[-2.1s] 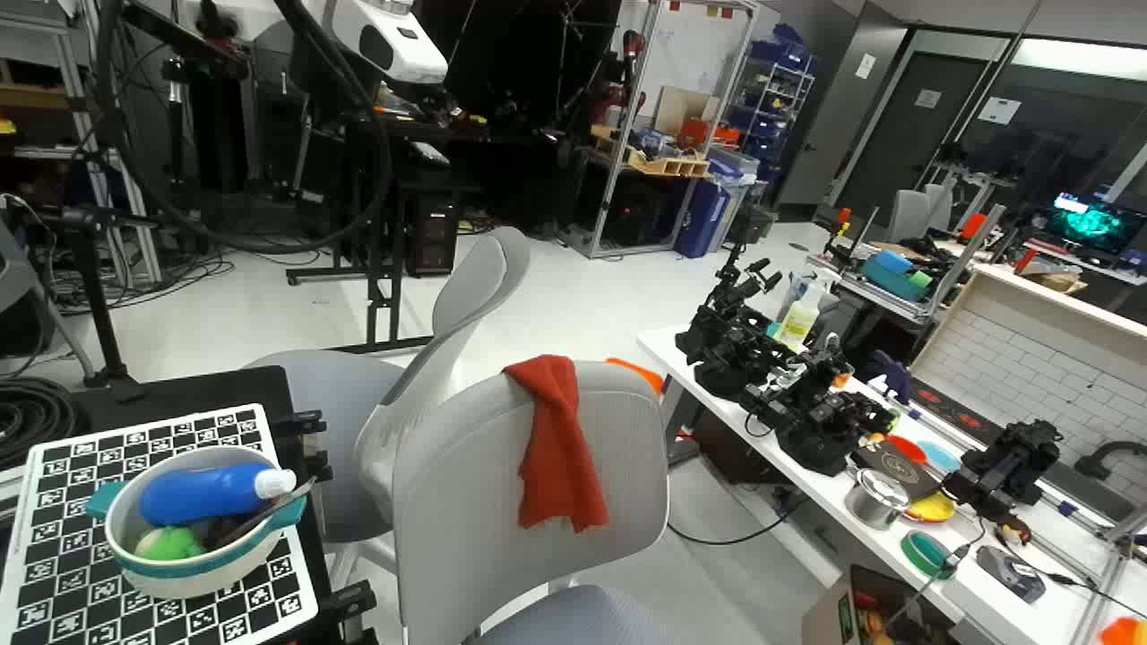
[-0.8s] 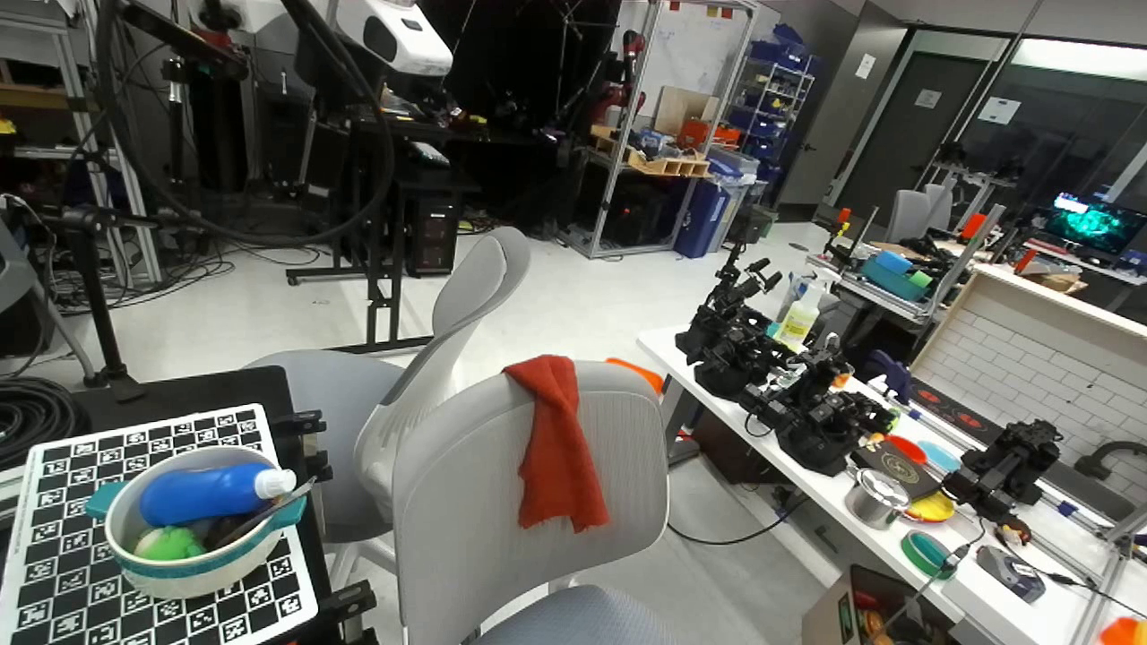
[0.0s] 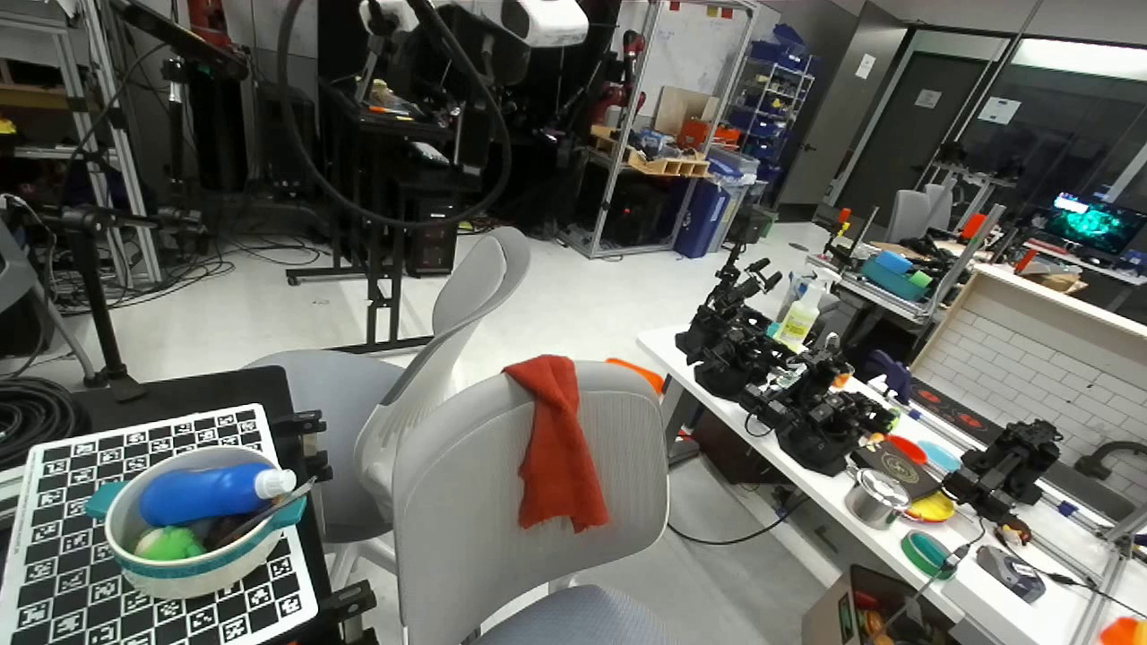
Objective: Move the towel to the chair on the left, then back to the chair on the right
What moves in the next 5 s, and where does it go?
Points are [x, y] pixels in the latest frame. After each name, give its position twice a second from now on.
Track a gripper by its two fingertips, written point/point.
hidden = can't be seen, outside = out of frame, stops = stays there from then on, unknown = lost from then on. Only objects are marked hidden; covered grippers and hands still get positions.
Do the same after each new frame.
red towel: [557, 439] [557, 439] [557, 439] [557, 439] [557, 439] [557, 439] [557, 441] [562, 442] [589, 397] [614, 288] [618, 178]
gripper: [471, 188]/[480, 149] [512, 254]/[538, 220] [524, 311]/[562, 282] [536, 357]/[574, 329] [525, 360]/[561, 333] [517, 379]/[553, 352] [530, 381]/[551, 364] [546, 387]/[549, 384] [580, 346]/[582, 344] [634, 220]/[636, 217] [624, 104]/[625, 102]

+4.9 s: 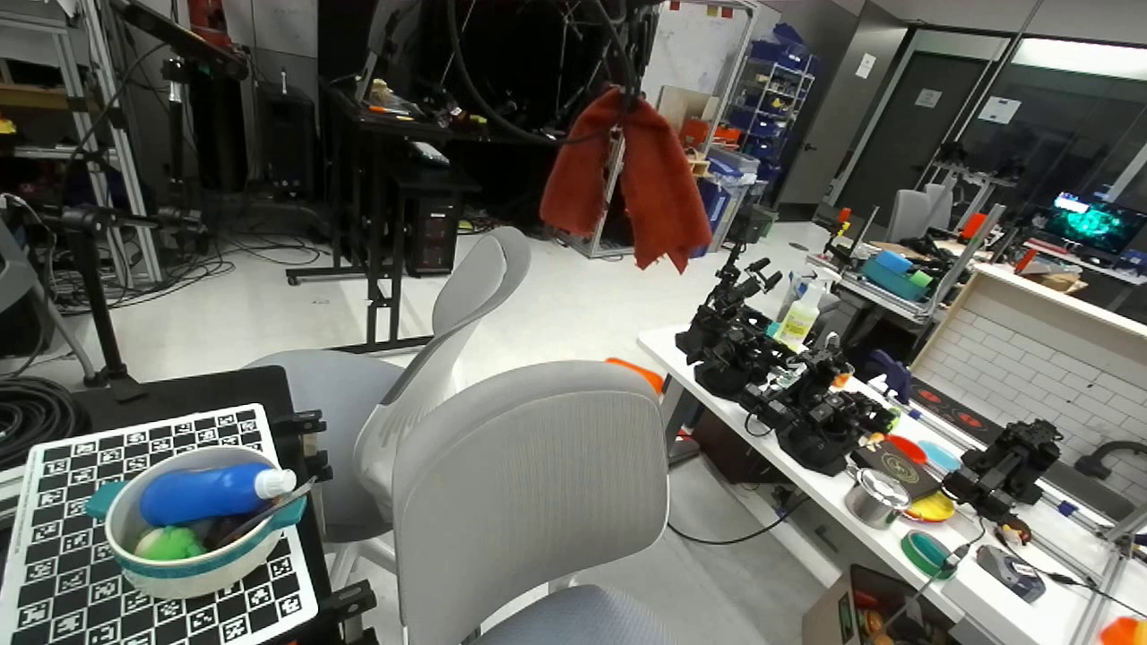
red towel: [625, 179] [567, 171] [523, 204] [512, 237] [518, 255] [530, 271] [530, 278] [528, 285] [524, 292] [520, 300] [520, 301]
gripper: [630, 111]/[631, 109] [568, 105]/[569, 103] [530, 147]/[531, 145] [513, 186]/[514, 184] [530, 202]/[531, 200] [540, 221]/[541, 219] [540, 230]/[541, 228] [529, 231]/[530, 228] [525, 240]/[527, 221] [526, 231]/[529, 204] [525, 230]/[528, 203]

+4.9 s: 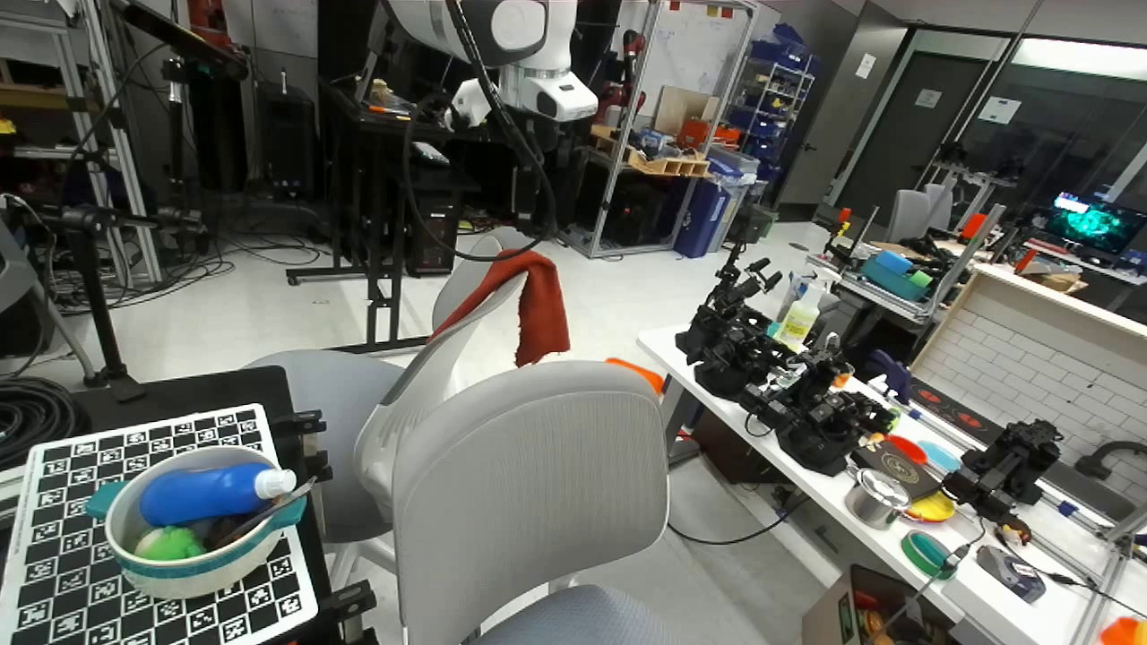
red towel: [520, 301] [520, 301] [520, 301] [520, 301] [517, 298] [513, 294] [518, 295] [540, 285] [580, 270] [618, 274] [645, 279]
gripper: [525, 230]/[528, 203] [524, 231]/[527, 204] [519, 243]/[523, 216] [518, 259]/[523, 234] [523, 261]/[525, 250] [526, 258]/[527, 256] [530, 259]/[530, 257] [553, 246]/[553, 244] [610, 221]/[611, 219] [660, 207]/[662, 205] [665, 211]/[667, 209]

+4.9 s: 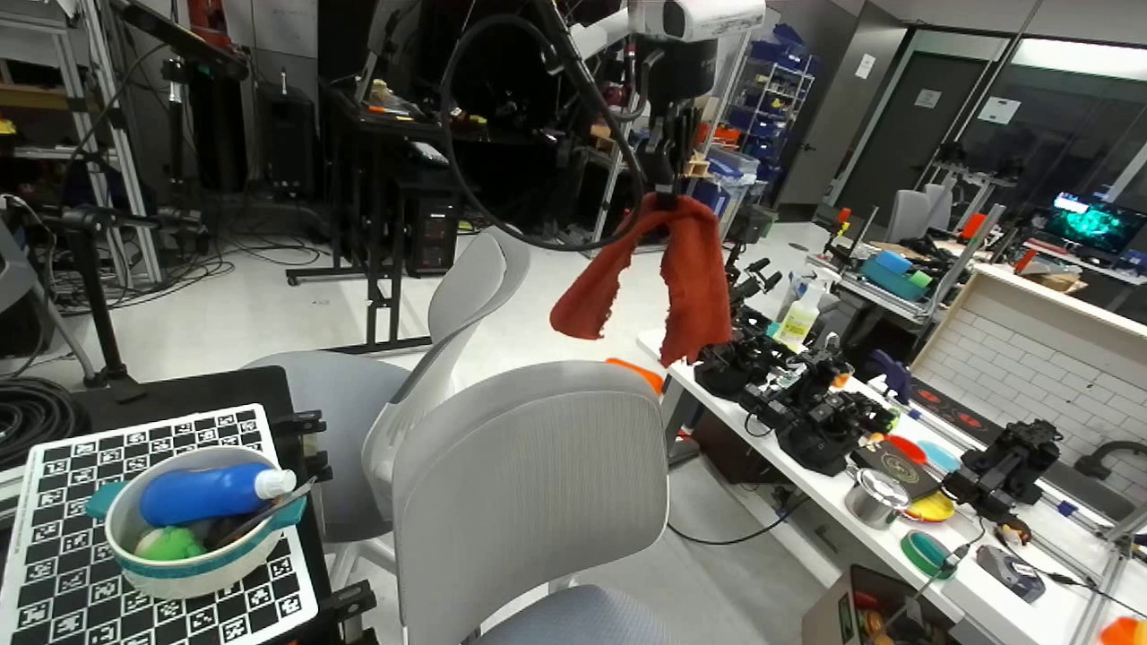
red towel: [651, 278] [612, 283] [587, 280] [589, 295] [568, 311] [559, 299] stops
gripper: [669, 210]/[671, 207] [618, 217]/[620, 215] [592, 214]/[594, 212] [600, 223]/[602, 222] [563, 248]/[565, 246] [572, 218]/[575, 216] [583, 213]/[585, 210] [558, 241]/[560, 239] [568, 224]/[569, 221] [567, 221]/[568, 218] [563, 231]/[565, 228]

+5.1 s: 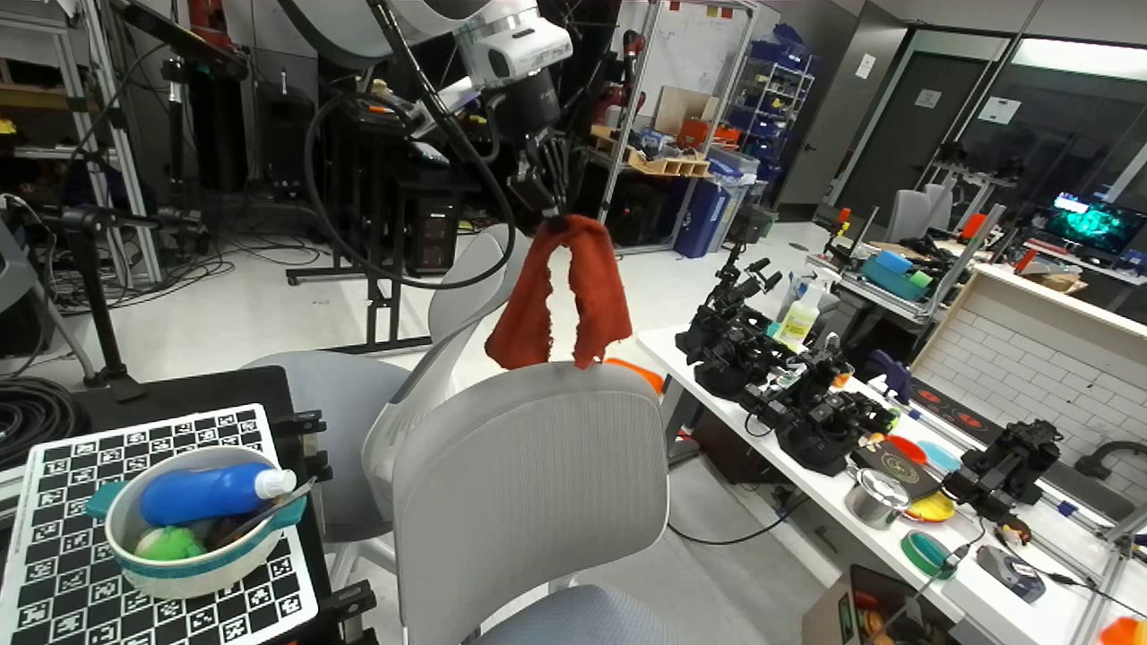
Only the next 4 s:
red towel: [561, 296] [567, 314] [572, 333] [573, 356] [573, 380] [566, 432] stops
gripper: [563, 230]/[564, 228] [572, 240]/[574, 238] [573, 270]/[575, 268] [564, 301]/[566, 298] [562, 329]/[564, 326] [564, 347]/[573, 334] [570, 334]/[591, 303] [511, 299]/[536, 265] [481, 260]/[507, 226]

